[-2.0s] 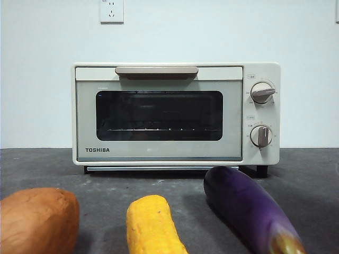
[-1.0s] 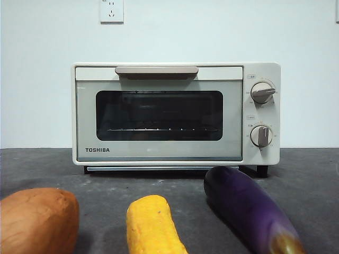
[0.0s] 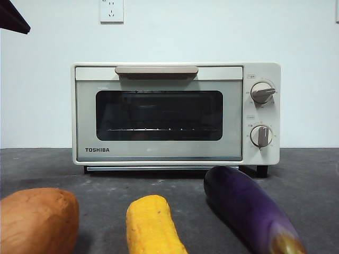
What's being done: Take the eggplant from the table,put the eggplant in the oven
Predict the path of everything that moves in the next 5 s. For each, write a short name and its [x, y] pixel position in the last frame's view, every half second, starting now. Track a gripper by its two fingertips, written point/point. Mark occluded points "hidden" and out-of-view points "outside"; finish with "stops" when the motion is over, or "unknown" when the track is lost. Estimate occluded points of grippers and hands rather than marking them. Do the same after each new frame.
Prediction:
purple eggplant: [250, 212] [250, 212] [250, 212] [252, 214] [276, 90] [317, 16] [332, 2] [335, 3] [274, 19] [196, 64] [167, 101]
oven door with glass window: [159, 114] [159, 114] [159, 114] [159, 114] [159, 114] [159, 114] [159, 114] [157, 128] [156, 161] [156, 171] [156, 171]
left gripper: [27, 33]/[30, 29] [35, 30]/[38, 25] [35, 30]/[38, 24] [35, 30]/[38, 24] [80, 25]/[82, 20] [135, 56]/[138, 52] [148, 69]/[152, 66] [134, 89]/[139, 86] [107, 34]/[112, 32] outside outside
right gripper: outside [308, 78]/[338, 85] [230, 186]/[284, 191] [230, 228]/[266, 217] [248, 89]/[287, 88] outside outside outside [229, 14]/[260, 22] [184, 70]/[197, 65] [163, 113]/[169, 102]

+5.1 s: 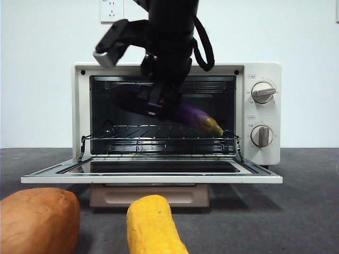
purple eggplant: [164, 108] [165, 116] [163, 121] [163, 121] [163, 121] [163, 121] [164, 121] [164, 120] [164, 116] [165, 113] [167, 115]
oven door with glass window: [156, 171] [156, 171] [156, 171] [156, 171] [156, 171] [156, 171] [156, 171] [157, 166] [157, 151] [159, 119] [161, 114]
left gripper: outside outside outside outside [19, 173]/[25, 169] [30, 195]/[35, 190] [43, 193]/[46, 188] [47, 184]/[50, 180] [51, 165]/[54, 161] [72, 117]/[73, 114] [79, 70]/[80, 67]
right gripper: [160, 120]/[167, 108] [159, 124]/[164, 112] [157, 96]/[161, 86] [158, 48]/[160, 43] outside outside outside outside outside outside outside

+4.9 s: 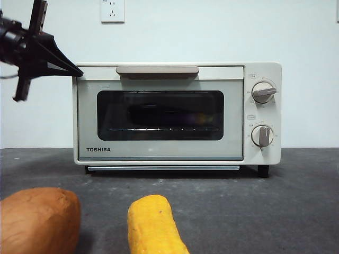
purple eggplant: [167, 115] [166, 116] [165, 118] [162, 120] [156, 122] stops
left gripper: [82, 76]/[83, 73] [67, 47]/[69, 43] outside [12, 22]/[16, 16] [11, 29]/[15, 23] outside outside outside outside outside outside
right gripper: outside outside [277, 19]/[275, 16] [264, 59]/[262, 55] [265, 60]/[262, 55] [265, 60]/[262, 54] [265, 60]/[263, 54] [265, 60]/[263, 54] [265, 59]/[262, 54] [270, 56]/[267, 51] [279, 49]/[276, 44]

